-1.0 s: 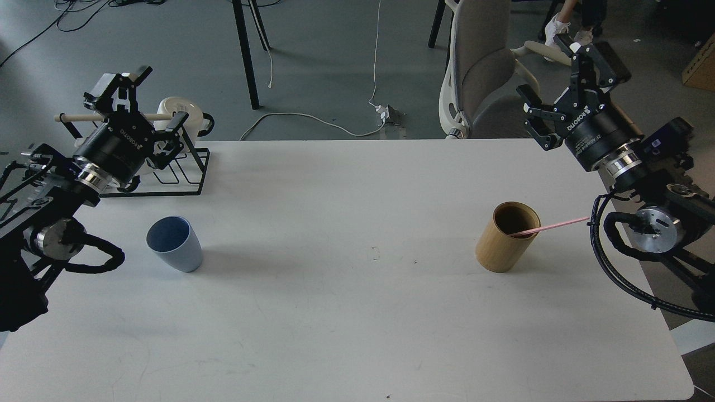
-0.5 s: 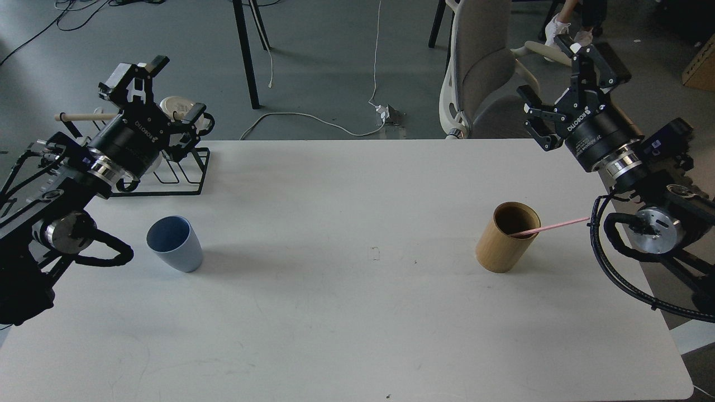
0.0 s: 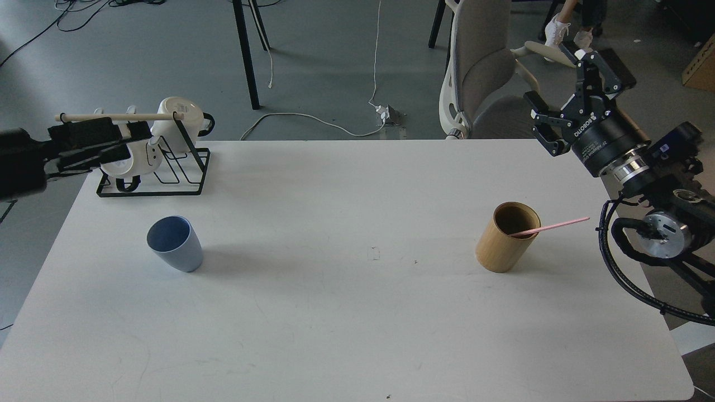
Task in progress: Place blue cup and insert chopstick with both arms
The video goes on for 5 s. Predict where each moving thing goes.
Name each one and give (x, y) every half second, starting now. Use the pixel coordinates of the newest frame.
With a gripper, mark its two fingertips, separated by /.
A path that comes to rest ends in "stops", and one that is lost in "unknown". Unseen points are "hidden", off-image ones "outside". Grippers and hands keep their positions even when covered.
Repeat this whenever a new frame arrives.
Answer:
blue cup: (175, 243) (175, 243) (176, 243) (180, 242) (245, 216) (338, 225) (349, 250) stops
robot's left gripper: (151, 128)/(133, 148) (131, 214)/(92, 211) (151, 236)/(122, 234) (147, 235)/(147, 235) (215, 191)/(215, 191) (333, 203)/(333, 203) (344, 232)/(343, 231) (340, 233)/(336, 227) (345, 226)/(321, 205) (324, 101)/(308, 123) (327, 112)/(317, 138)
robot's right gripper: (565, 42)/(531, 88) (565, 61)/(534, 105) (570, 70)/(540, 113) (573, 79)/(543, 121) (592, 79)/(563, 120) (623, 79)/(593, 120) (625, 81)/(595, 122) (624, 82)/(595, 123) (642, 70)/(613, 112) (614, 87)/(642, 88) (556, 203)/(585, 197)

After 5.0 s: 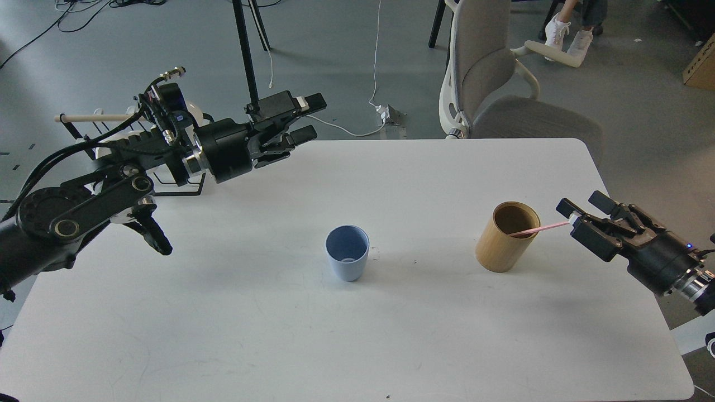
pink chopstick: (540, 229) (540, 229) (540, 229) (550, 214) (562, 153) (495, 128) (415, 174) (383, 202) (376, 230) (369, 245) (368, 249)
robot's left gripper: (326, 111)/(316, 138) (324, 119)/(314, 145) (323, 124)/(312, 150) (319, 127)/(309, 154) (327, 131)/(316, 157) (326, 131)/(315, 157) (327, 132)/(316, 159) (323, 139)/(313, 165) (323, 139)/(313, 165) (319, 131)/(310, 159) (263, 62)/(277, 105)
robot's right gripper: (559, 202)/(588, 195) (549, 214)/(566, 211) (557, 210)/(560, 210) (578, 189)/(578, 189) (610, 122)/(610, 122) (541, 83)/(541, 83) (424, 150)/(424, 150) (391, 173)/(391, 173) (374, 193)/(385, 178) (391, 81)/(413, 81) (533, 28)/(509, 79)

